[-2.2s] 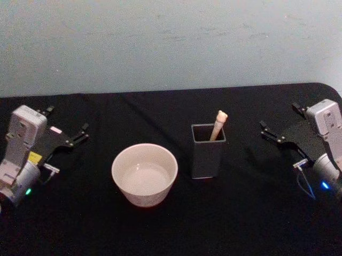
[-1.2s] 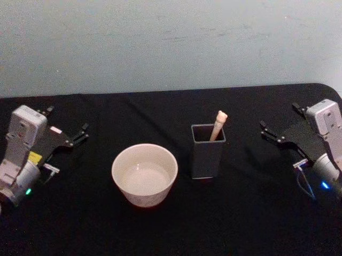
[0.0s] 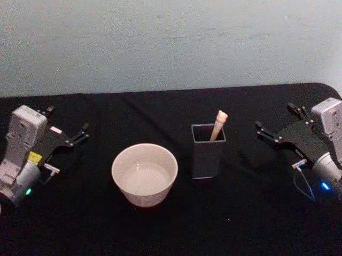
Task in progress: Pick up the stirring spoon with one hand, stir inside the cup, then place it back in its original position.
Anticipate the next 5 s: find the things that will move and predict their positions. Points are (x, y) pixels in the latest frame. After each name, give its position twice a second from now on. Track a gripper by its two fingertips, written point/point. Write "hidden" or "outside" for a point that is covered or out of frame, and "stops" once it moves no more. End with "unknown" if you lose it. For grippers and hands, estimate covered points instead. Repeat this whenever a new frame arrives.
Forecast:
metal spoon with cream handle: (213, 140) (213, 140) (213, 140) (213, 140) (213, 140) (213, 140) (213, 139) (212, 138) (211, 131) (215, 111) (210, 96)
robot's right gripper: (259, 124)/(290, 107) (244, 127)/(271, 112) (224, 130)/(248, 116) (207, 127)/(230, 113) (206, 126)/(229, 112) (209, 124)/(225, 113) (215, 121)/(221, 117) (215, 120)/(220, 117) (210, 113)/(215, 109) (220, 88)/(225, 83) (220, 71)/(226, 66)

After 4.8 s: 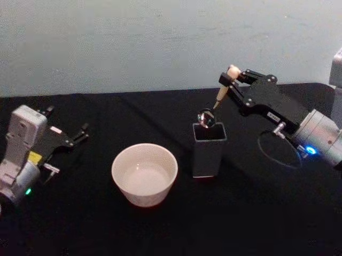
metal spoon with cream handle: (219, 98) (198, 96) (164, 118) (159, 131) (154, 144) (155, 150) (156, 161) (151, 165) (150, 154) (160, 155) (155, 165)
robot's right gripper: (225, 76)/(230, 71) (201, 73)/(206, 68) (161, 101)/(165, 94) (148, 126)/(152, 119) (146, 137)/(150, 130) (152, 132)/(156, 126) (160, 142)/(163, 135) (140, 155)/(143, 148) (141, 138)/(145, 131) (156, 137)/(160, 131) (153, 152)/(157, 145)

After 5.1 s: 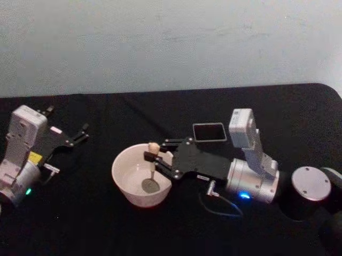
metal spoon with cream handle: (152, 169) (145, 160) (153, 152) (156, 161) (143, 165) (143, 155) (153, 150) (159, 158) (150, 169) (149, 157) (150, 143)
robot's right gripper: (147, 153)/(151, 146) (137, 145)/(140, 138) (148, 135)/(152, 128) (153, 145)/(157, 138) (135, 155)/(138, 147) (135, 135)/(139, 128) (147, 131)/(151, 124) (156, 143)/(160, 136) (137, 157)/(141, 150) (133, 141)/(137, 134) (141, 130)/(146, 123)

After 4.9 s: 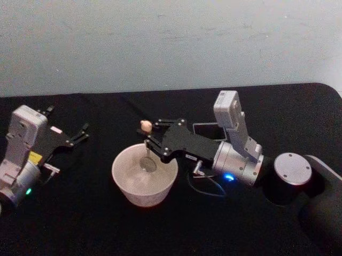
metal spoon with cream handle: (148, 147) (158, 126) (170, 109) (185, 107) (200, 106) (212, 107) (211, 118) (209, 129) (208, 137) (207, 140) (208, 140)
robot's right gripper: (140, 131)/(144, 125) (148, 119)/(152, 112) (173, 81)/(178, 75) (205, 66)/(211, 60) (212, 82)/(217, 75) (213, 87)/(218, 81) (210, 102)/(215, 97) (206, 115)/(211, 110) (206, 120)/(211, 115) (205, 124)/(209, 120) (202, 125)/(210, 117)

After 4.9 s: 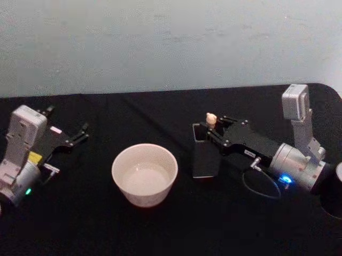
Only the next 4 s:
metal spoon with cream handle: (207, 141) (211, 139) (213, 139) stops
robot's right gripper: (203, 125)/(210, 118) (198, 129)/(214, 113) (196, 130)/(217, 110) (206, 92)/(231, 71) (243, 88)/(274, 77) (231, 121)/(259, 110) stops

